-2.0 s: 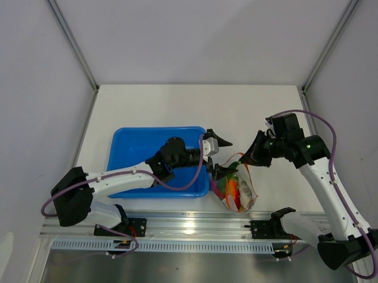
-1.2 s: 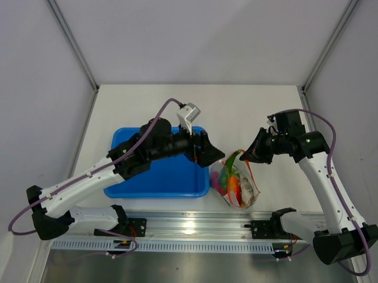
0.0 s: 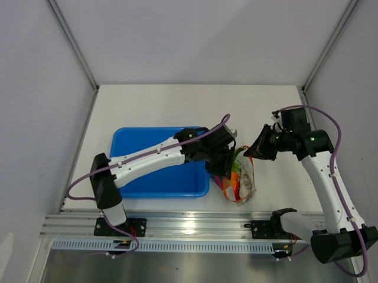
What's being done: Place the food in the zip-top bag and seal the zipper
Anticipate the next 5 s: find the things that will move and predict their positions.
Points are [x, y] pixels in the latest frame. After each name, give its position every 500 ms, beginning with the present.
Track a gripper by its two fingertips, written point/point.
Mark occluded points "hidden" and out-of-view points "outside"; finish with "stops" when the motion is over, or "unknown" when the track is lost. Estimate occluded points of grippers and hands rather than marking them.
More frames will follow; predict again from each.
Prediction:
clear zip-top bag of food with orange zipper: [234, 176] [235, 174] [237, 174] [238, 168] [229, 169] [234, 172] [233, 179] [232, 183] [230, 182] [234, 180] [236, 178]
robot's left gripper: [224, 176]/[229, 178] [231, 173]/[231, 173] [230, 167]/[230, 167] [235, 154]/[235, 154] [230, 156]/[230, 156] [237, 143]/[237, 143] [214, 161]/[222, 163] [199, 178]/[213, 185] [215, 174]/[231, 177] [224, 175]/[242, 178] [224, 174]/[244, 178]
robot's right gripper: [245, 154]/[245, 154] [249, 152]/[249, 152] [251, 154]/[251, 154] [242, 159]/[242, 159] [243, 155]/[243, 155] [244, 153]/[244, 153] [242, 169]/[242, 169] [237, 162]/[237, 162] [235, 159]/[235, 159] [233, 156]/[233, 156] [233, 155]/[233, 155]

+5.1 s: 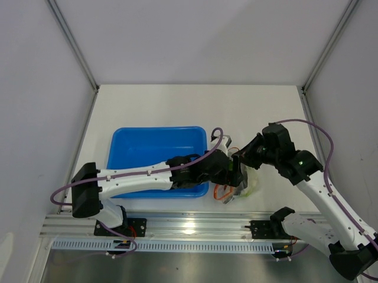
clear zip-top bag of food with orange zipper: [236, 178] [235, 179] [225, 185] [218, 197] stops
robot's left gripper: [224, 174]/[243, 178] [233, 178]/[233, 178] [226, 177]/[226, 177] [208, 192]/[208, 192] [191, 173]/[204, 186] [182, 166]/[200, 169] [183, 183]/[197, 181] [189, 184]/[201, 182] [189, 183]/[199, 180] [199, 184]/[202, 184] [209, 178]/[209, 178]
robot's right gripper: [233, 155]/[233, 155] [235, 155]/[237, 157] [253, 141]/[264, 146] [238, 152]/[247, 153] [234, 152]/[242, 151] [236, 154]/[244, 153] [237, 156]/[245, 154] stops

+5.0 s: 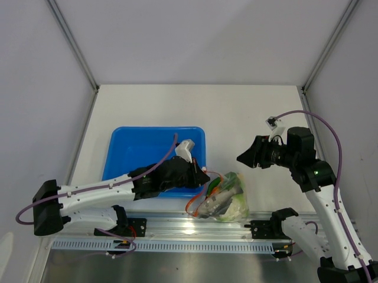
clear zip-top bag of food with orange zipper: [219, 198] [230, 201] [225, 204] [218, 208] [217, 208] [217, 208] [217, 208] [217, 208] [218, 208] [215, 206] [211, 205]
robot's left gripper: [209, 178]/[209, 178] [225, 180]/[225, 180] [211, 180]/[211, 180] [187, 180]/[196, 185] [177, 185]/[187, 187] [180, 205]/[184, 207] [179, 213]/[192, 217] [185, 206]/[198, 209] [200, 205]/[200, 205] [197, 189]/[197, 189] [203, 196]/[203, 196]
robot's right gripper: [238, 158]/[246, 157] [238, 161]/[245, 160] [228, 171]/[233, 169] [227, 168]/[232, 166] [222, 159]/[227, 159] [206, 159]/[213, 160] [201, 157]/[208, 158] [206, 154]/[213, 154] [216, 155]/[223, 155] [224, 159]/[228, 159] [228, 188]/[231, 188]

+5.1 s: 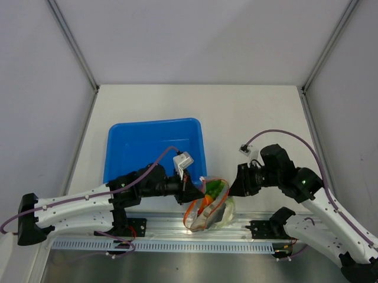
clear zip-top bag of food with orange zipper: [210, 205] [217, 202] [220, 201] [222, 200] [223, 194] [231, 182] [237, 183] [240, 183] stops
robot's left gripper: [204, 195]/[204, 195] [211, 190]/[211, 190] [213, 189]/[213, 189] [214, 189]/[214, 189] [216, 180]/[220, 185] [228, 160]/[241, 174] [237, 150]/[247, 171] [247, 159]/[251, 182] [242, 154]/[251, 175] [247, 162]/[253, 179] [248, 172]/[248, 172]
robot's right gripper: [228, 193]/[230, 192] [226, 159]/[234, 156] [219, 177]/[226, 171] [216, 178]/[221, 173] [224, 168]/[224, 168] [245, 162]/[245, 162] [253, 166]/[253, 166] [251, 164]/[251, 164] [252, 164]/[252, 164] [251, 164]/[251, 164] [249, 152]/[264, 157]

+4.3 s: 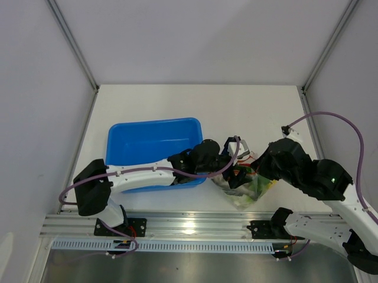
clear zip-top bag of food with orange zipper: [244, 181] [242, 182] [240, 182] [238, 182] [234, 180] [232, 182] [225, 194] [227, 192] [230, 189] [231, 191] [232, 195]
robot's left gripper: [243, 159]/[251, 179] [248, 172]/[248, 172] [245, 172]/[245, 172] [244, 171]/[244, 171] [241, 170]/[241, 170] [237, 172]/[237, 172] [230, 176]/[230, 176] [232, 176]/[232, 176] [234, 175]/[234, 175] [221, 165]/[219, 186] [207, 162]/[212, 182]
robot's right gripper: [252, 164]/[252, 164] [246, 158]/[257, 162] [267, 143]/[285, 151] [252, 161]/[264, 166] [248, 164]/[259, 163] [243, 175]/[252, 167] [237, 178]/[243, 169] [228, 191]/[230, 180] [226, 179]/[226, 179] [230, 184]/[230, 184] [230, 188]/[230, 188]

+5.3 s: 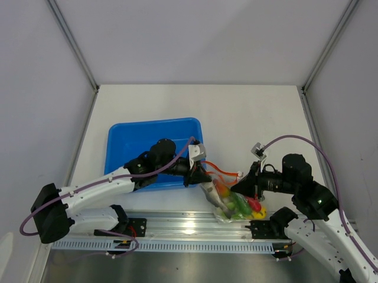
clear zip-top bag of food with orange zipper: [232, 195] [216, 197] [209, 198] [210, 197] [211, 196] [217, 193] [219, 196] [220, 200] [220, 201] [216, 199] [211, 199]
robot's left gripper: [211, 179]/[212, 180] [204, 182]/[204, 182] [201, 187]/[201, 187] [200, 187]/[200, 187] [199, 188]/[199, 188] [193, 172]/[196, 186] [226, 164]/[226, 190] [239, 172]/[236, 196] [233, 186]/[231, 190] [222, 189]/[222, 189] [222, 187]/[222, 187]
robot's right gripper: [231, 188]/[231, 188] [231, 186]/[237, 181] [232, 183]/[240, 179] [232, 191]/[238, 187] [231, 188]/[231, 188] [232, 187]/[232, 187] [230, 188]/[230, 188] [232, 191]/[232, 191] [233, 191]/[234, 190] [232, 189]/[235, 184] [225, 186]/[226, 183]

